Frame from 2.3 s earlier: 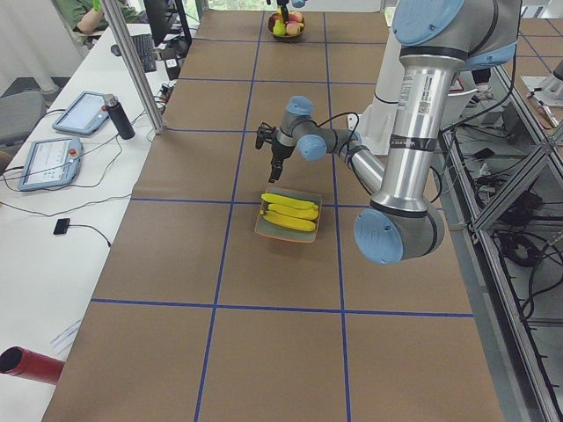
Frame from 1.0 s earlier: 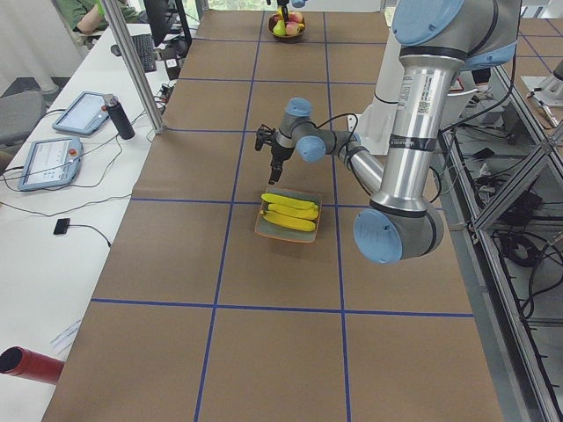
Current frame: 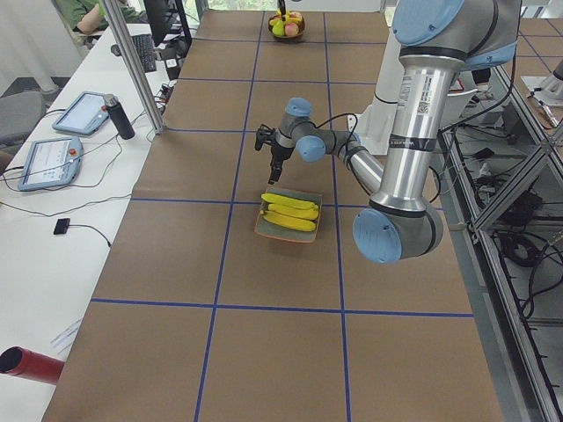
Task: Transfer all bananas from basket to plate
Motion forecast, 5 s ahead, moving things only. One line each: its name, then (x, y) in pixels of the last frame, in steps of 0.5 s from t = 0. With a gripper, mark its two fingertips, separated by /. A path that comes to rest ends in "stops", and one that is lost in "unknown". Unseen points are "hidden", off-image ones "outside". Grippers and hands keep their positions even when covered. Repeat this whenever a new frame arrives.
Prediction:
yellow banana: (286, 20) (285, 18) hidden hidden hidden (261, 9) (264, 22) (266, 34) (270, 44) (273, 49) (276, 50)
robot's left gripper: (270, 183)/(272, 167) (271, 183)/(273, 167) (271, 183)/(273, 167) (270, 179)/(273, 162) (268, 155)/(269, 138) (272, 129)/(272, 110) (278, 108)/(277, 88) (289, 90)/(286, 69) (296, 75)/(290, 52) (296, 69)/(289, 46) (300, 68)/(293, 46)
robot's right gripper: (286, 21)/(285, 19) (285, 16)/(284, 14) (281, 4)/(281, 2) outside outside (260, 10)/(261, 9) (263, 21)/(264, 21) (269, 34)/(269, 33) (273, 41)/(274, 41) (278, 50)/(278, 50) (283, 52)/(282, 52)

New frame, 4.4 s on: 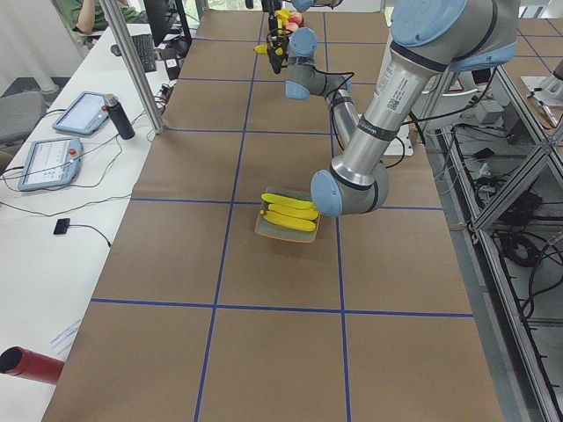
yellow banana: (273, 49) (275, 50) (278, 50) (280, 51) (282, 51) (283, 52) (283, 52) (283, 54) (279, 57) (276, 61) (272, 76)
robot's left gripper: (296, 70)/(289, 47) (298, 68)/(291, 45) (306, 66)/(299, 43) (305, 65)/(298, 43) (304, 62)/(298, 40) (307, 63)/(300, 42) (309, 62)/(304, 45) (308, 59)/(305, 49) (308, 59)/(305, 49) (306, 61)/(302, 51) (290, 78)/(287, 69)
robot's right gripper: (276, 48)/(277, 48) (282, 52)/(282, 52) (284, 51)/(283, 52) (287, 49)/(285, 50) (289, 50)/(287, 51) (289, 50)/(287, 51) (289, 50)/(287, 51) (289, 52)/(288, 53) (290, 48)/(286, 51) (286, 43)/(282, 46) (270, 30)/(269, 33)

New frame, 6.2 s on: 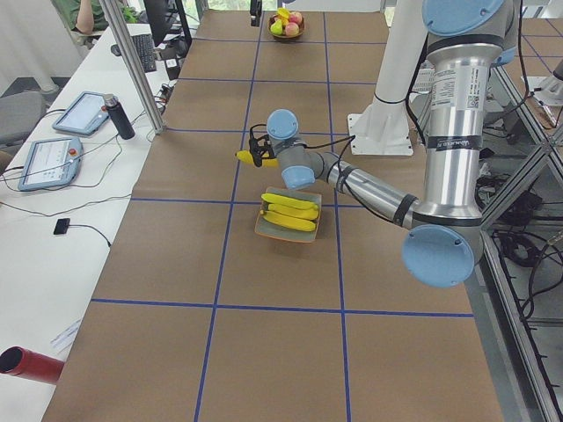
yellow banana: (260, 160) (273, 167) (281, 175) (284, 183) (285, 188) (286, 191) (286, 193) stops
robot's left gripper: (285, 165)/(283, 155) (297, 175)/(295, 166) (304, 180)/(302, 170) (305, 189)/(303, 180) (305, 194)/(304, 184) (305, 197)/(303, 187) (305, 199)/(303, 190) (305, 201)/(303, 191) (303, 206)/(299, 185) (299, 198)/(295, 176) (278, 196)/(277, 172)

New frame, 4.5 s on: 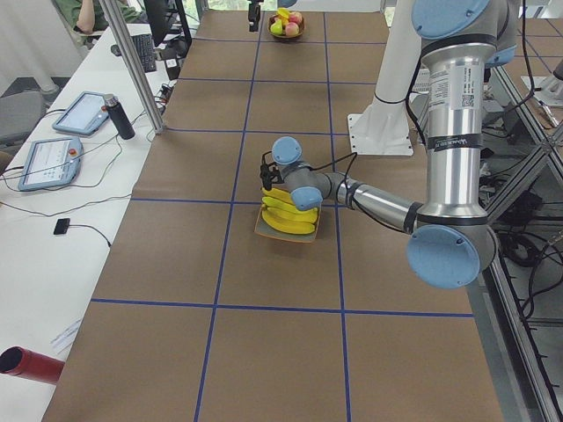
robot's left gripper: (299, 197)/(295, 175) (277, 196)/(276, 172) (237, 213)/(243, 190) (218, 237)/(231, 217) (213, 265)/(229, 240) (221, 287)/(236, 260) (229, 304)/(242, 275) stops
robot's right gripper: (253, 33)/(256, 32) (252, 30)/(255, 29) (247, 26)/(250, 22) (258, 19)/(256, 9) (274, 6)/outside (281, 5)/outside (283, 5)/outside stops

